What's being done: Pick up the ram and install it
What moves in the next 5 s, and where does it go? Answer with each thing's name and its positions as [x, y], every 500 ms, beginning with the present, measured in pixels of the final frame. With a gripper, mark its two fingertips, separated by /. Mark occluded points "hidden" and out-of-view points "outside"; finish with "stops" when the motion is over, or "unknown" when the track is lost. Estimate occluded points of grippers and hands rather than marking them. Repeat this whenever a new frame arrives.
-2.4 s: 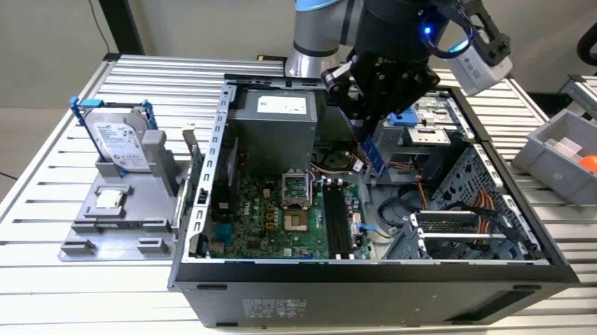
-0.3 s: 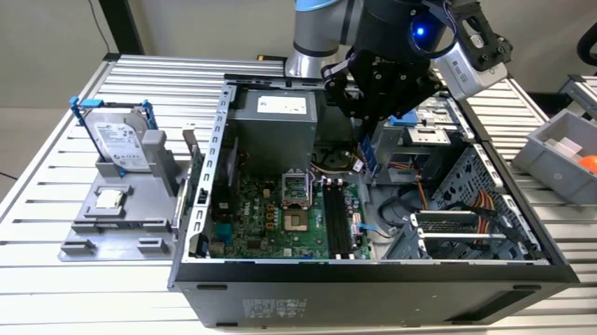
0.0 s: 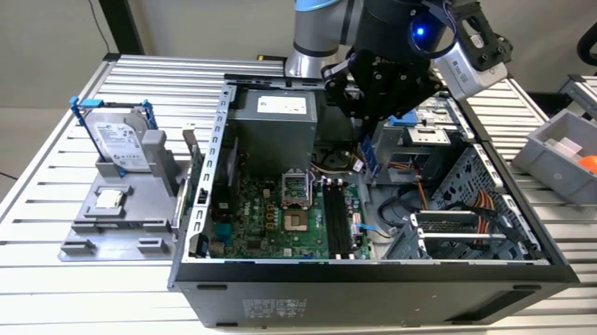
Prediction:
RAM stick: [362, 137] [363, 137] [363, 138] [363, 139] [366, 139] [370, 140] [375, 142] [376, 143] stops
gripper: [362, 137]/[362, 137] [364, 137]/[364, 137] [363, 138]/[363, 138] [364, 138]/[364, 138] [367, 139]/[367, 139] [371, 140]/[371, 140] [374, 141]/[374, 141] [376, 142]/[376, 142] stops

